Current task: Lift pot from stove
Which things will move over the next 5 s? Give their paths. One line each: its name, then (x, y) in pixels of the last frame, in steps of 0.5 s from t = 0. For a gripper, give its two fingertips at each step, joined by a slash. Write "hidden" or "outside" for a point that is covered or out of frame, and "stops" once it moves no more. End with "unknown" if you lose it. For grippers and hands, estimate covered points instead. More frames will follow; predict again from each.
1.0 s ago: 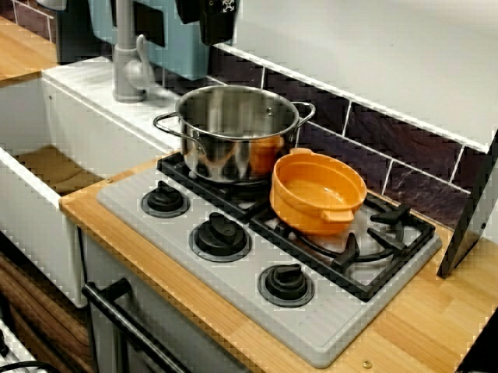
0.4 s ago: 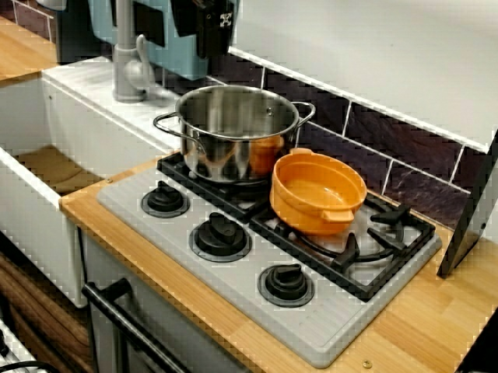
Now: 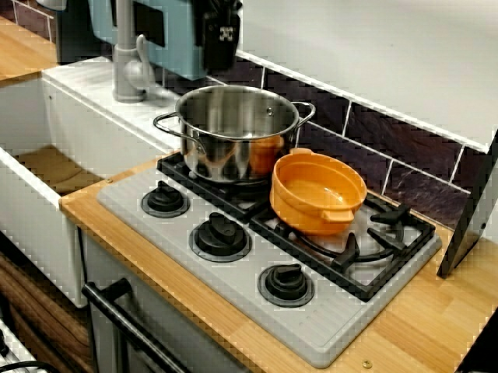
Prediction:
orange pot: (318, 192) (318, 192) (318, 192) (318, 192) (318, 192) (318, 191) (317, 189) (305, 178) (293, 164) (296, 151) (303, 142)
stainless steel pot: (236, 134) (236, 134) (236, 134) (236, 134) (236, 134) (236, 134) (235, 133) (218, 127) (209, 123) stops
black robot gripper: (217, 72)/(208, 46) (235, 105)/(245, 78) (254, 138)/(283, 110) (266, 151)/(294, 121) (286, 186)/(310, 153) (287, 218)/(308, 186) (283, 216)/(299, 191) (282, 211)/(295, 189) (273, 194)/(286, 172) (274, 175)/(288, 153) (279, 162)/(292, 141)

